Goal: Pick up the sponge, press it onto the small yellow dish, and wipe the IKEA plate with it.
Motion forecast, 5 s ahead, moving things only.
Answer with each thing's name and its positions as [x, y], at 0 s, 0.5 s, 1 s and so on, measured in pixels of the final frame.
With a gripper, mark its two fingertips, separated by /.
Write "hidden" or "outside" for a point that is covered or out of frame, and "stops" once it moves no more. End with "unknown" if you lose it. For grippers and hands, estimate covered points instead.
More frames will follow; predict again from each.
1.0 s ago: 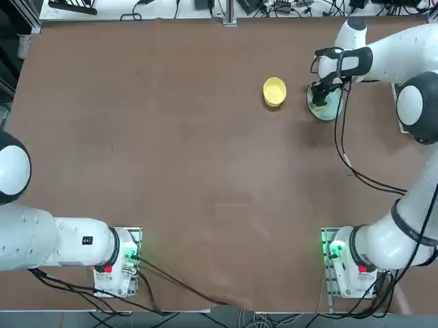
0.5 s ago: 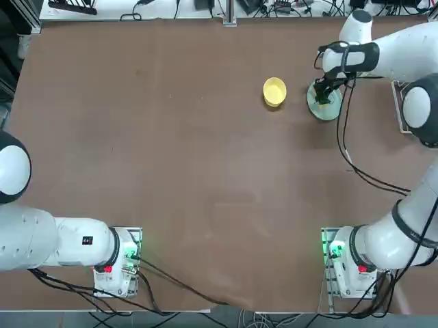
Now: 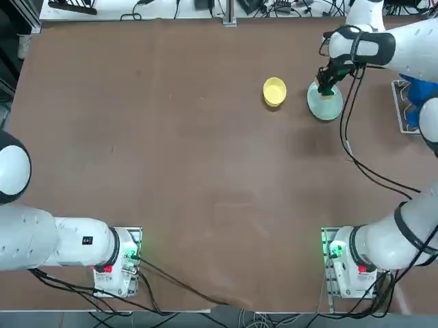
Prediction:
green and yellow sponge: [326, 85] [309, 96] [289, 111] [280, 125] [280, 134] stops
right gripper: [320, 89]/[331, 85] [303, 99]/[315, 98] [283, 113]/[296, 113] [274, 127]/[286, 127] [274, 136]/[286, 136] [273, 138]/[287, 138] [271, 137]/[289, 139] [271, 125]/[289, 127] [279, 98]/[298, 102] [310, 52]/[332, 55] outside

